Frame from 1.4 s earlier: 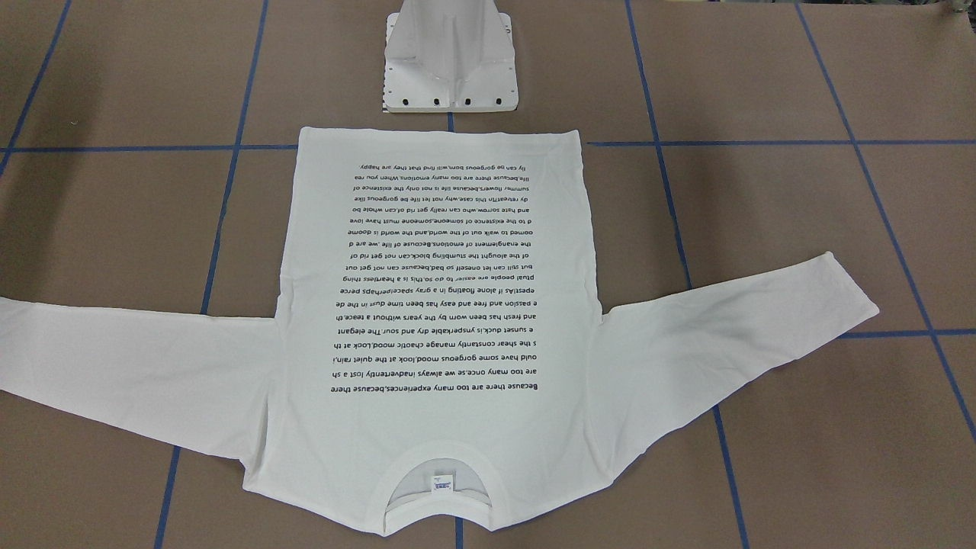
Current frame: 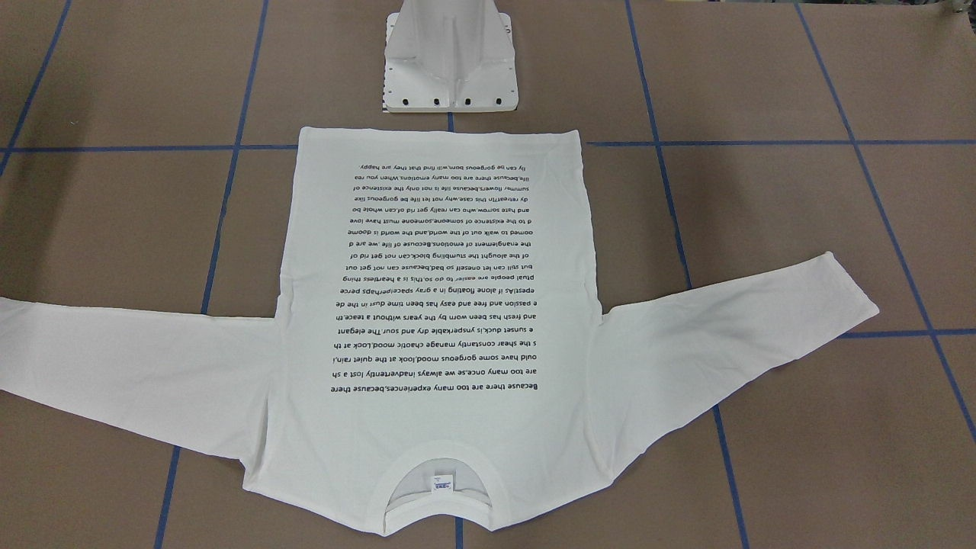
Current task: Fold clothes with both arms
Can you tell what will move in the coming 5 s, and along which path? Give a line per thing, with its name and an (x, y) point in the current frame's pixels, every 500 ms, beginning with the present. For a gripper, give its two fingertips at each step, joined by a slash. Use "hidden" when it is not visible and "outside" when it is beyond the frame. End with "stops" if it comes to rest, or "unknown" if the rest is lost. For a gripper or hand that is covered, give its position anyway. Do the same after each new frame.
white long-sleeve shirt with black text: (433, 334) (433, 334) (433, 334) (433, 334) (433, 334) (433, 334) (433, 334) (433, 334) (438, 334) (456, 334) (474, 334)
robot's right gripper: outside outside outside outside outside outside outside outside (11, 344)/(11, 344) (139, 331)/(138, 331) (359, 293)/(358, 293)

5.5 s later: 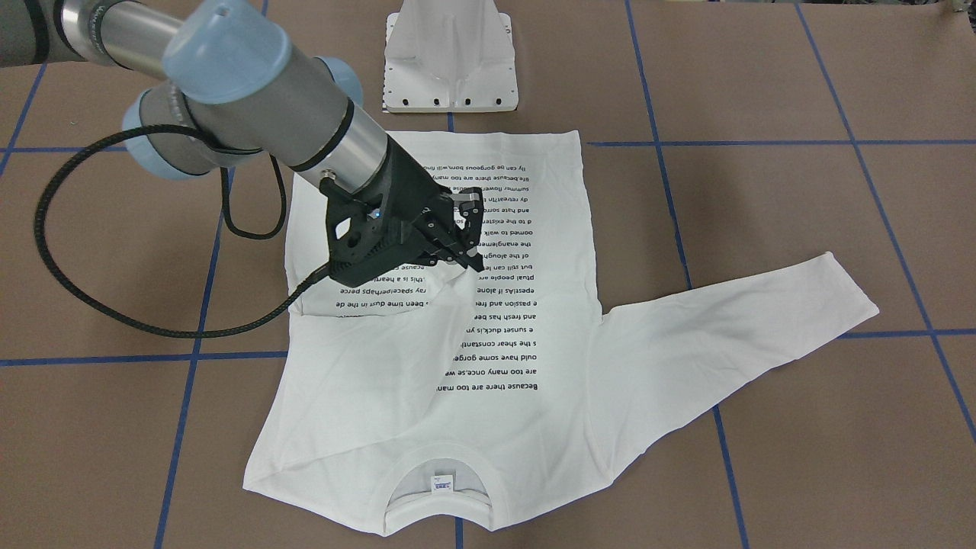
robot's left gripper: outside outside outside outside outside (926, 242)/(876, 248) (874, 263)/(829, 270) (871, 279)/(829, 284) stops
robot's right gripper: (477, 268)/(476, 268) (530, 319)/(529, 319) (592, 295)/(574, 302) (612, 281)/(558, 299) (561, 287)/(501, 297) (397, 308)/(330, 316) (253, 312)/(181, 322) (212, 298)/(139, 309) stops

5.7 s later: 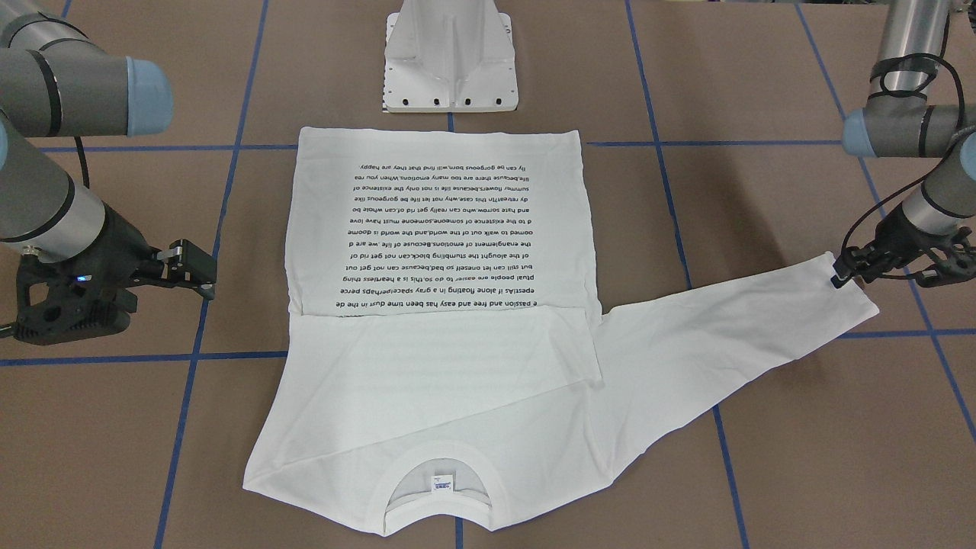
white long-sleeve shirt with black text: (482, 331) (482, 331) (482, 331) (482, 331) (482, 331) (480, 331) (473, 332) (467, 334) (458, 333) (448, 331) (439, 329)
robot's left gripper: (863, 280)/(834, 284) (858, 281)/(835, 285) (854, 282)/(836, 285) (853, 282)/(834, 284) (846, 283)/(839, 284) (838, 283)/(836, 283) (808, 285)/(807, 285) (706, 300)/(704, 300) (508, 241)/(506, 241) (430, 211)/(427, 211) (386, 253)/(384, 253)
robot's right gripper: (209, 294)/(137, 306) (209, 294)/(137, 306) (208, 294)/(137, 306) (208, 294)/(136, 306) (207, 295)/(135, 306) (199, 296)/(127, 307) (164, 278)/(93, 286) (128, 242)/(59, 247) (114, 232)/(47, 238) stops

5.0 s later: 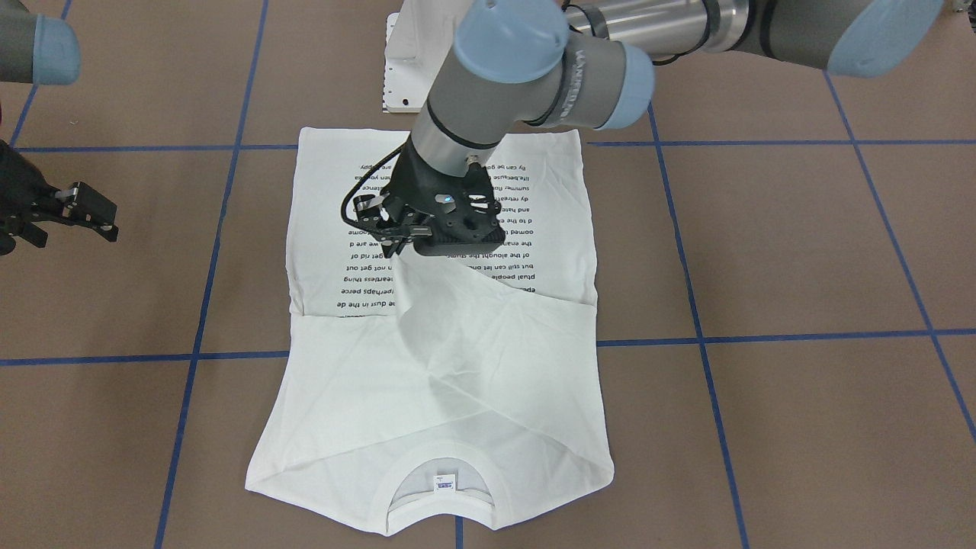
robot's left gripper: (388, 252)/(386, 252) (344, 238)/(333, 238) (359, 232)/(316, 233) (429, 212)/(374, 211) (502, 190)/(447, 187) (538, 179)/(482, 176) (541, 179)/(486, 176) (543, 181)/(487, 178) stops
robot's right gripper: (112, 236)/(46, 241) (109, 243)/(43, 247) (113, 246)/(47, 251) (145, 242)/(83, 248) (248, 205)/(193, 206) (314, 159)/(265, 158) (334, 147)/(287, 146) (332, 148)/(286, 147) (333, 145)/(289, 143) stops

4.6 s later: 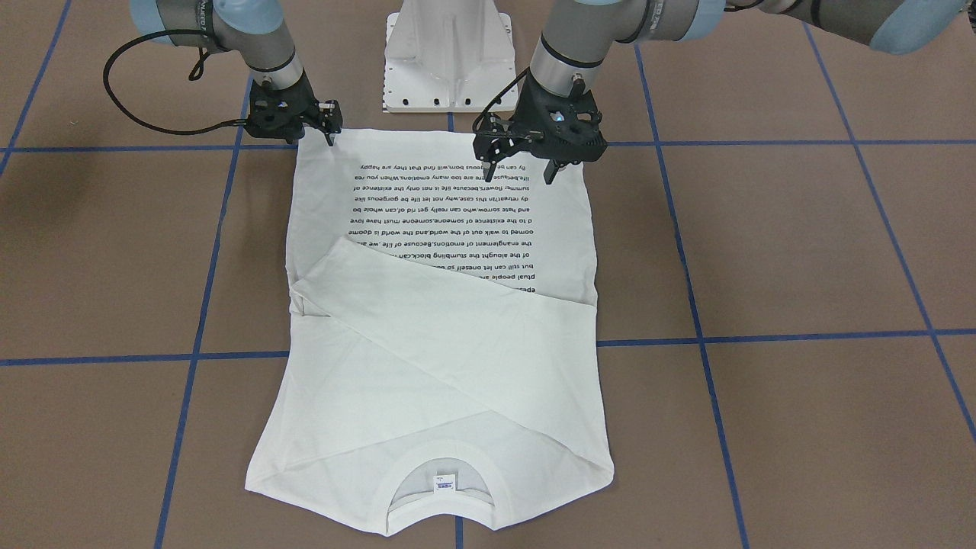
robot's left gripper: (546, 182)/(491, 179) (549, 182)/(494, 180) (549, 183)/(494, 180) (551, 186)/(496, 184) (567, 184)/(513, 184) (602, 149)/(554, 153) (596, 125)/(553, 130) (595, 129)/(555, 135) (591, 137)/(557, 142) (583, 141)/(561, 144) (579, 141)/(563, 144)
robot's right gripper: (329, 145)/(293, 143) (327, 141)/(296, 139) (325, 141)/(298, 139) (318, 140)/(307, 139) (318, 137)/(316, 137) (327, 128)/(325, 128) stops

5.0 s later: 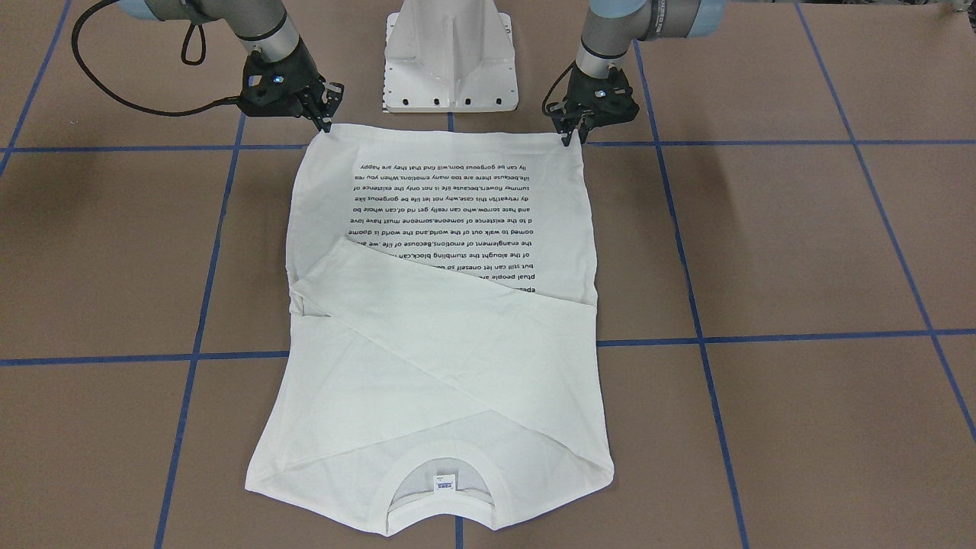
white long-sleeve shirt with black text: (439, 329) (443, 311) (448, 293) (451, 271) (454, 246) (456, 222) (460, 260) (460, 275) (459, 287) (460, 295) (463, 297)
robot's left gripper: (579, 141)/(563, 144) (565, 136)/(564, 136) (561, 89)/(560, 89) (568, 28)/(566, 28) outside (575, 44)/(573, 44) (610, 119)/(609, 119) (617, 207)/(616, 207) (632, 297)/(630, 297) (636, 324)/(635, 324) (649, 343)/(648, 343)
robot's right gripper: (327, 132)/(326, 132) (326, 133)/(324, 133) (314, 111)/(312, 111) (306, 40)/(304, 41) (303, 25)/(301, 25) (301, 83)/(299, 83) (288, 171)/(286, 171) (290, 263)/(288, 264) (286, 317)/(284, 317) (289, 352)/(286, 352) (283, 369)/(281, 368)

